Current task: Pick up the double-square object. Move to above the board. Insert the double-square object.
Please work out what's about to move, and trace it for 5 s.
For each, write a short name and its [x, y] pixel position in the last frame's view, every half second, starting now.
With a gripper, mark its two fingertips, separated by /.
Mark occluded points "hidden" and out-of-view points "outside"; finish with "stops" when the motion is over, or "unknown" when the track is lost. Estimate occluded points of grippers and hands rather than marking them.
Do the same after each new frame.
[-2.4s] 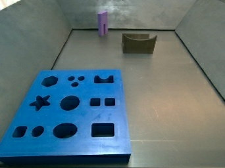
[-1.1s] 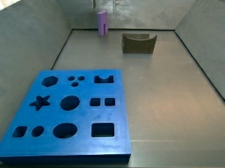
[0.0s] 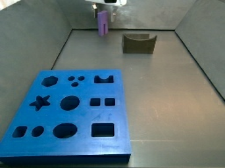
purple double-square peg: [103, 23] [102, 23] [101, 23] [101, 23] [102, 19] [102, 4] hidden hidden hidden hidden hidden
gripper: [112, 21]/[98, 18] [106, 22]/[97, 21] [104, 22]/[98, 21] [104, 22]/[98, 20] [106, 17]/[99, 16] [106, 1]/outside outside outside stops

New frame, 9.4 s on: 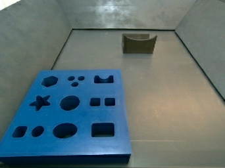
purple double-square peg: hidden [104, 1] [103, 22] [101, 39] [100, 54] [103, 61] [101, 68] [97, 75] [96, 79] [96, 82] [97, 85]
gripper: outside outside [112, 20]/[98, 17] [106, 49]/[96, 42] [104, 57]/[99, 49] [104, 68]/[104, 58] [102, 77]/[103, 65] [98, 81]/[98, 69] [101, 88]/[101, 75] [97, 90]/[98, 77] [99, 91]/[99, 78]

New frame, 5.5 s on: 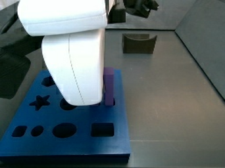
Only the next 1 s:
purple double-square peg: [99, 87] [101, 92] [108, 100]
blue board with shaped holes: [71, 114] [70, 115] [76, 116]
gripper: [101, 94]/[101, 81] [103, 99]/[103, 86] [109, 107]/[109, 94]

